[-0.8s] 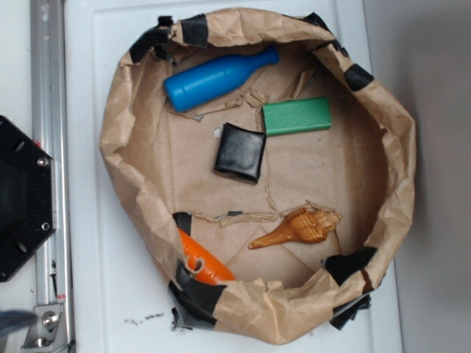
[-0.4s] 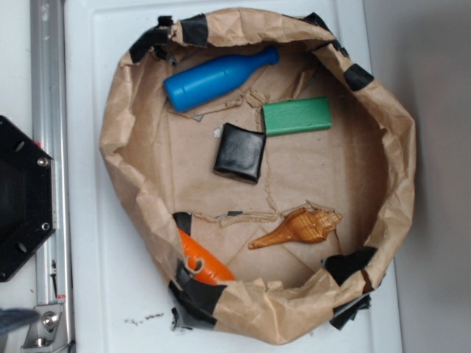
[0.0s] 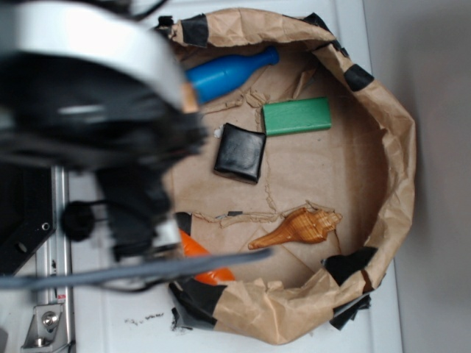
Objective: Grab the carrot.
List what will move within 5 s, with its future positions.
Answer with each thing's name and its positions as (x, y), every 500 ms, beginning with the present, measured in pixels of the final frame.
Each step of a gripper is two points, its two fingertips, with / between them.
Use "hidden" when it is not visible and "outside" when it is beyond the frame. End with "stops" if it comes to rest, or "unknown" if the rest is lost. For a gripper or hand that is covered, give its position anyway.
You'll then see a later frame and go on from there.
orange toy carrot: (218, 272) (218, 272) (232, 260) (250, 244) (256, 217) (256, 198) (264, 196) stops
green rectangular block: (297, 116) hidden hidden hidden (297, 116) (297, 116) (297, 116) (297, 116) (305, 110) (311, 106) (313, 104)
black robot gripper: (136, 92)/(136, 158) (234, 92)/(239, 152) (249, 134)/(254, 185) (243, 186)/(248, 228) (231, 205)/(240, 238) (223, 175)/(235, 213) (224, 144)/(235, 196) (230, 138)/(244, 197) (259, 139)/(271, 199) (278, 137)/(289, 196) (271, 143)/(284, 197)

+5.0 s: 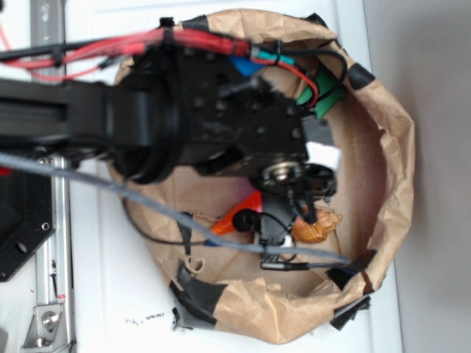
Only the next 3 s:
orange toy carrot: (266, 195) (262, 188) (260, 186) (257, 186) (255, 188) (256, 193) (256, 196)
black robot gripper: (271, 143)/(284, 197) (236, 182)/(252, 214) (227, 195)/(244, 220) (242, 160)/(255, 204) (251, 148)/(261, 198) (249, 169)/(257, 206) (248, 182)/(255, 211)

